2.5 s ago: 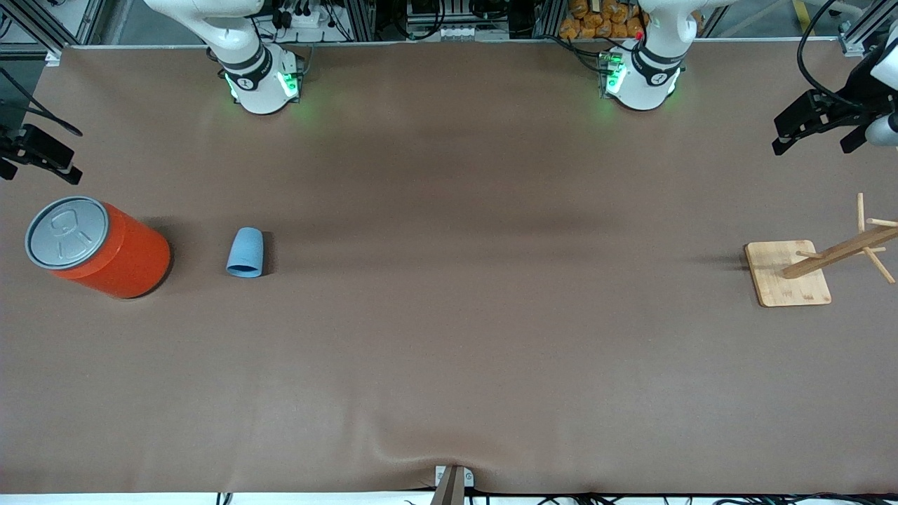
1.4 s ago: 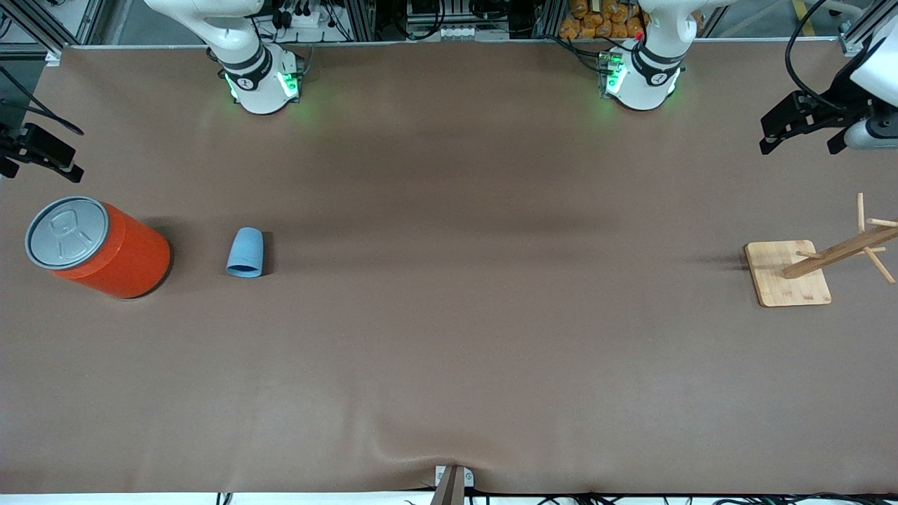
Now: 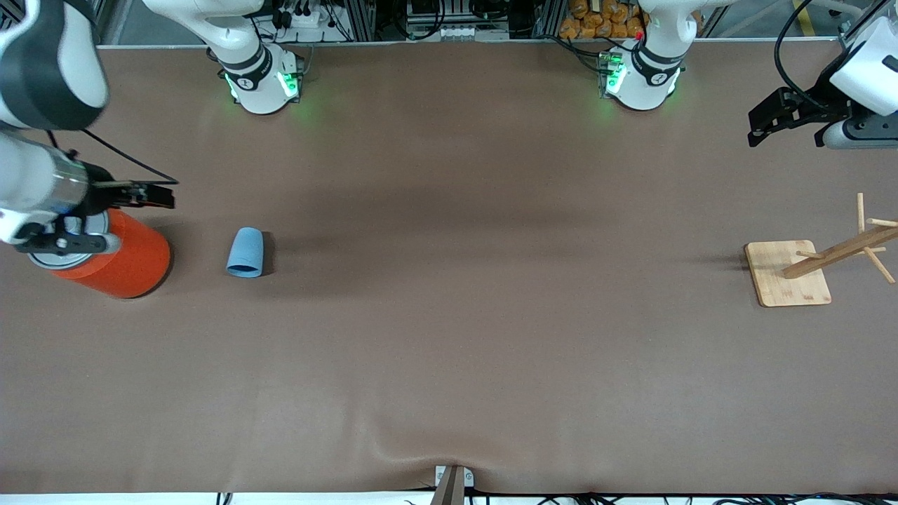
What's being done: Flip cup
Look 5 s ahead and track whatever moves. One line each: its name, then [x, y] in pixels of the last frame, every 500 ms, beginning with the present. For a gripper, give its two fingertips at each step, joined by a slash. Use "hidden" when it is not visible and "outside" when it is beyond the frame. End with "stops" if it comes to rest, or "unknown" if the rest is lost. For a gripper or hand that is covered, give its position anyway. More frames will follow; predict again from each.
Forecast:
light blue cup: [246, 252] [246, 252] [246, 252] [247, 252] [252, 252] [257, 252] [307, 257] [402, 258] [458, 239] [477, 232] [486, 225]
robot's left gripper: [752, 142]/[813, 142] [753, 143]/[813, 142] [752, 145]/[812, 145] [750, 155]/[810, 154] [751, 153]/[811, 153] [740, 153]/[799, 153] [736, 155]/[795, 154] [728, 156]/[785, 156] [689, 168]/[737, 171] [652, 195]/[691, 198] [630, 206]/[661, 213]
robot's right gripper: [121, 202]/[171, 202] [182, 230]/[224, 229] [205, 243]/[243, 242] [216, 248]/[252, 248] [224, 254]/[258, 253] [237, 255]/[266, 253] [275, 267]/[305, 251] [380, 273]/[395, 243] [463, 252]/[464, 224] [480, 244]/[480, 219] [489, 238]/[489, 213]

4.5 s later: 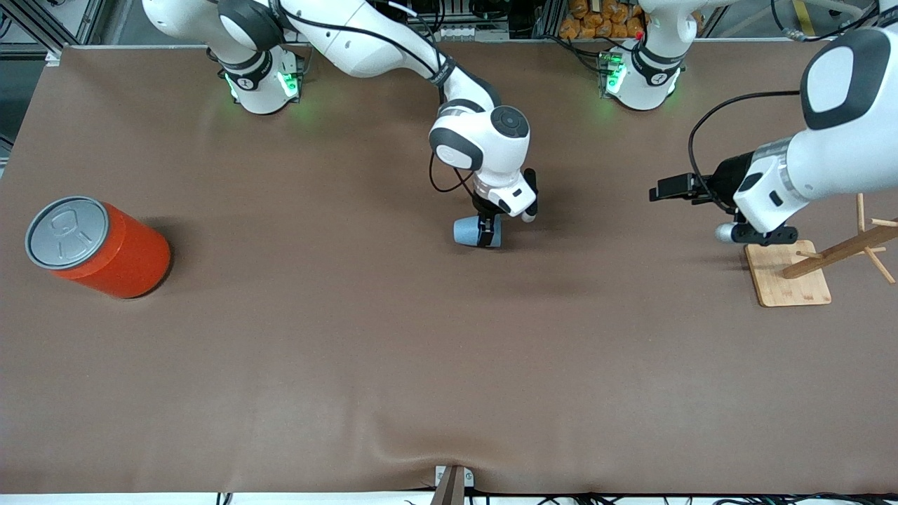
robot's left gripper: [651, 196]/[690, 199] [630, 207]/[661, 213] [613, 225]/[633, 233] [603, 238]/[615, 244] [585, 240]/[590, 246] [563, 227]/[567, 232] [539, 225]/[545, 228] [513, 220]/[521, 221] [506, 219]/[512, 221] [495, 217]/[499, 218] [497, 228]/[498, 228]
robot's right gripper: [481, 244]/[481, 219] [489, 238]/[489, 213] [488, 237]/[490, 212] [487, 238]/[490, 209] [482, 228]/[487, 198] [456, 240]/[472, 207] [347, 292]/[384, 258] [194, 297]/[249, 272] [85, 278]/[146, 263] [51, 225]/[108, 230] [58, 185]/[113, 192]

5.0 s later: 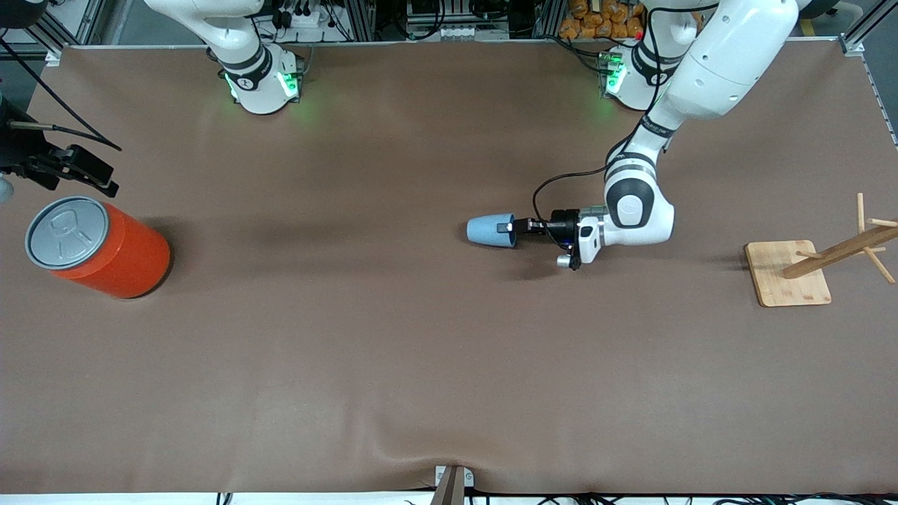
light blue cup: [491, 230] [547, 256] [613, 272] [651, 282] [654, 277] [654, 270] stops
robot's left gripper: [497, 227]/[497, 227] [553, 256]/[554, 256] [613, 273]/[615, 273] [641, 280]/[643, 280] [646, 272]/[648, 272] [642, 260]/[644, 260] [647, 261]/[649, 261] [632, 265]/[650, 265] [635, 259]/[678, 260] [672, 229]/[723, 230] [710, 197]/[765, 197]
robot's right gripper: [58, 185]/[113, 192] [51, 184]/[110, 187] [39, 190]/[99, 193] [44, 182]/[104, 184] stops

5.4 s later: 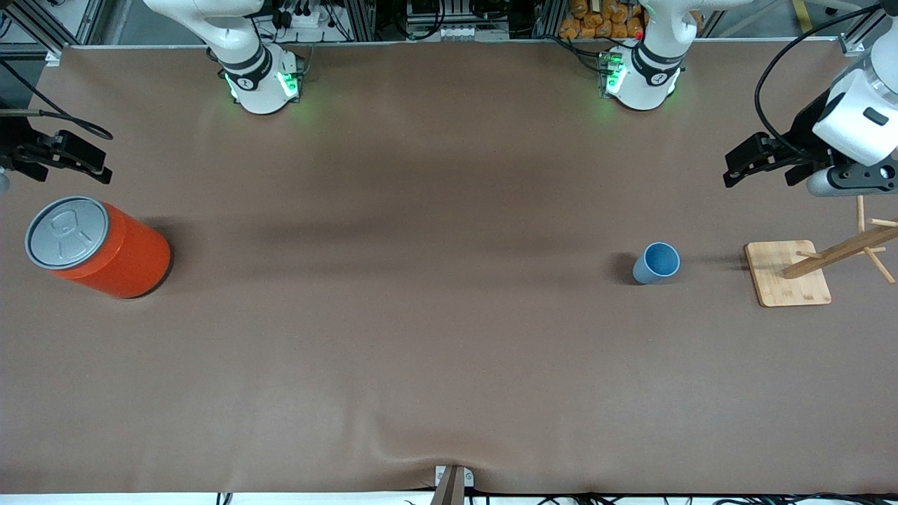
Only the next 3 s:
robot's left gripper: [728, 182]/[784, 181] [735, 178]/[792, 176] [737, 181]/[794, 179] [748, 175]/[804, 172] [786, 158]/[843, 152] [781, 158]/[842, 153] [764, 153]/[826, 149]

